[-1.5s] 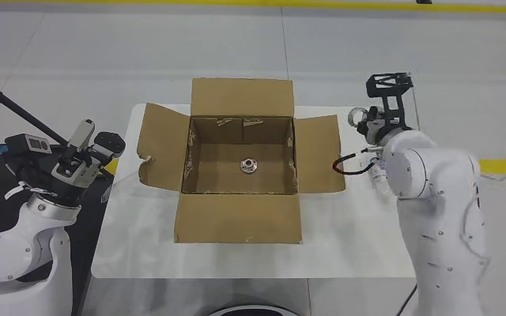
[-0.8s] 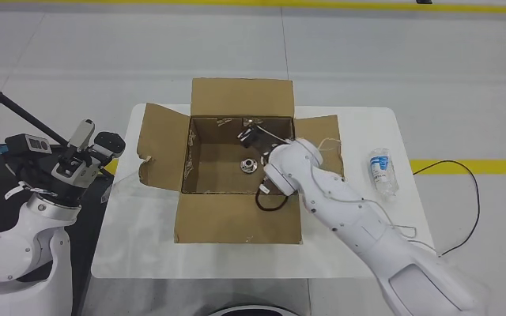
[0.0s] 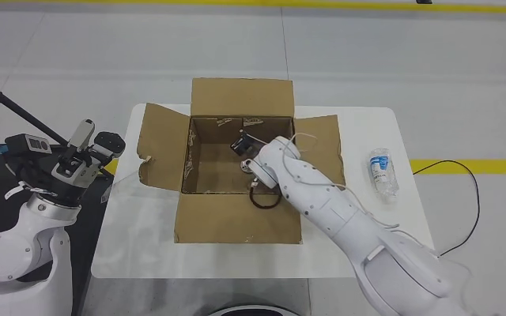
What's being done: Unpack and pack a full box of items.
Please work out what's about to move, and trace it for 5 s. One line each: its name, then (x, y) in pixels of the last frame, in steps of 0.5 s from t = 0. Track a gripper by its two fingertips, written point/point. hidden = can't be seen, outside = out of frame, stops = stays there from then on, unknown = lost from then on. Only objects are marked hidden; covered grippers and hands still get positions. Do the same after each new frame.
plastic-wrapped water bottle: (383, 174) (383, 174) (383, 174) (383, 174) (383, 173) (383, 172) (384, 170) (382, 160) (348, 131) (253, 140) (236, 157)
robot's right gripper: (265, 167)/(270, 162) (261, 166)/(272, 155) (262, 162)/(284, 143) (360, 155)/(410, 150) (367, 166)/(410, 168) (364, 173)/(406, 174) (366, 176)/(399, 177) (372, 166)/(397, 166) (333, 130)/(363, 118) (239, 153)/(260, 127) (232, 171)/(249, 150)

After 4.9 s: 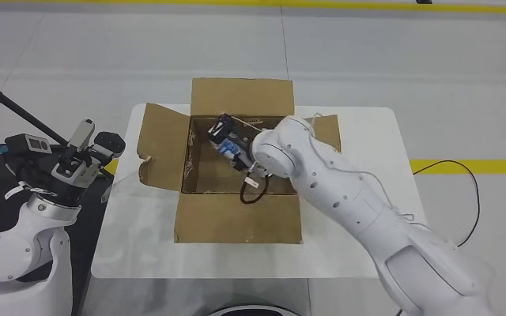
plastic-wrapped water bottle: (236, 156) (236, 163) (236, 171) (236, 174) stops
robot's left gripper: (116, 137)/(85, 122) (116, 137)/(85, 122) (116, 137)/(84, 122) (115, 143)/(92, 129) (143, 164)/(139, 151) (159, 170)/(158, 162) (185, 172)/(191, 168) (198, 170)/(208, 161) (202, 171)/(215, 160) stops
robot's right gripper: (230, 166)/(248, 144) (232, 178)/(249, 158) (230, 182)/(248, 159) (220, 176)/(248, 143) (229, 172)/(264, 135) (241, 169)/(280, 134) (262, 161)/(297, 131) (321, 143)/(343, 134) (339, 145)/(355, 149) (329, 150)/(339, 148) (310, 152)/(316, 141)

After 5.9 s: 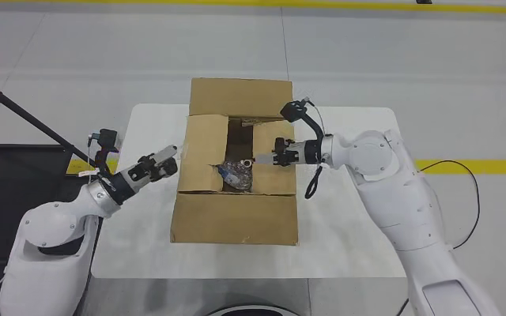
robot's left gripper: (172, 161)/(173, 147) (166, 197)/(170, 193) (185, 216)/(188, 218) (185, 216)/(183, 219) (187, 198)/(176, 195) (183, 163)/(167, 143) (188, 161)/(182, 141) (190, 161)/(185, 140) (191, 160)/(188, 138) (192, 160)/(190, 138) (195, 159)/(194, 137)
robot's right gripper: (254, 160)/(277, 146) (256, 156)/(276, 137) (262, 151)/(282, 132) (262, 151)/(282, 133) (283, 117)/(296, 114) (284, 117)/(296, 114) (285, 86)/(301, 100) (282, 80)/(297, 102) (277, 80)/(285, 101) (296, 81)/(288, 100) (296, 102)/(286, 125)

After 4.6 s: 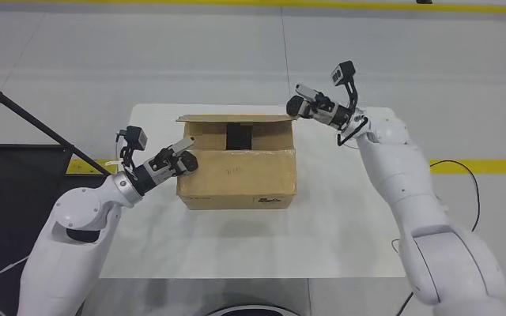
clear packing tape strip: (140, 167) (140, 167) (140, 167) (140, 167) (140, 167) (140, 167) (140, 167) (133, 163) (122, 158) (111, 152) (103, 147)
robot's left gripper: (193, 160)/(190, 138) (195, 158)/(195, 136) (198, 156)/(201, 135) (196, 153)/(196, 131) (159, 131)/(136, 107) (150, 130)/(121, 105) (154, 172)/(118, 153) (164, 175)/(139, 149) (151, 157)/(122, 134) (133, 146)/(96, 128) (125, 139)/(81, 125)
robot's right gripper: (299, 86)/(288, 104) (294, 104)/(285, 128) (284, 118)/(278, 139) (276, 131)/(275, 149) (276, 130)/(276, 148) (276, 130)/(276, 148) (276, 130)/(276, 148) (276, 130)/(276, 148) (276, 130)/(276, 148) (272, 131)/(273, 149) (271, 135)/(272, 152)

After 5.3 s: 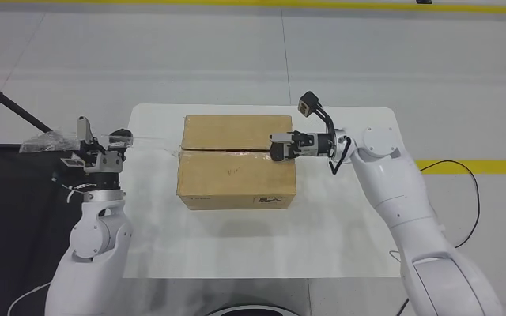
clear packing tape strip: (100, 144) (113, 136) (125, 129) (141, 123) (169, 122) (208, 135) (234, 148) stops
robot's left gripper: (125, 133)/(79, 119) (127, 123)/(78, 108) (135, 120)/(86, 105) (152, 118)/(107, 104) (176, 119)/(139, 102) (195, 120)/(166, 101) (200, 119)/(172, 101) (154, 115)/(105, 101) (137, 129)/(85, 116) stops
robot's right gripper: (271, 136)/(271, 151) (274, 132)/(272, 150) (274, 131)/(273, 150) (277, 130)/(274, 149) (280, 130)/(276, 148) (288, 138)/(280, 151) (280, 143)/(283, 144) (257, 140)/(291, 126) (243, 135)/(289, 120) (247, 136)/(277, 126) (257, 126)/(260, 125)

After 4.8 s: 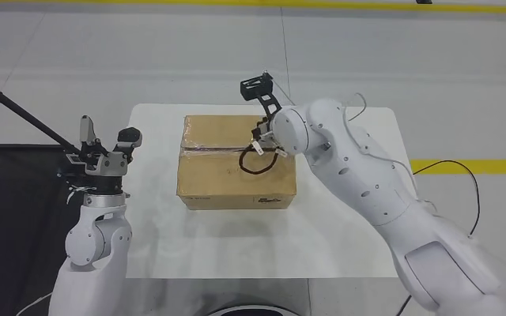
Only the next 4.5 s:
robot's left gripper: (135, 131)/(81, 118) (141, 129)/(88, 116) (155, 126)/(103, 111) (191, 135)/(169, 108) (205, 143)/(198, 113) (211, 146)/(208, 117) (216, 147)/(214, 118) (221, 149)/(220, 120) (236, 150)/(240, 123) (253, 151)/(263, 124)
robot's right gripper: (251, 132)/(267, 126) (259, 121)/(259, 121) (263, 114)/(263, 114) (268, 121)/(268, 121) (269, 122)/(269, 122) (263, 127)/(282, 123) (268, 128)/(291, 124) (279, 126)/(303, 124) (292, 129)/(313, 128) (304, 134)/(324, 134)

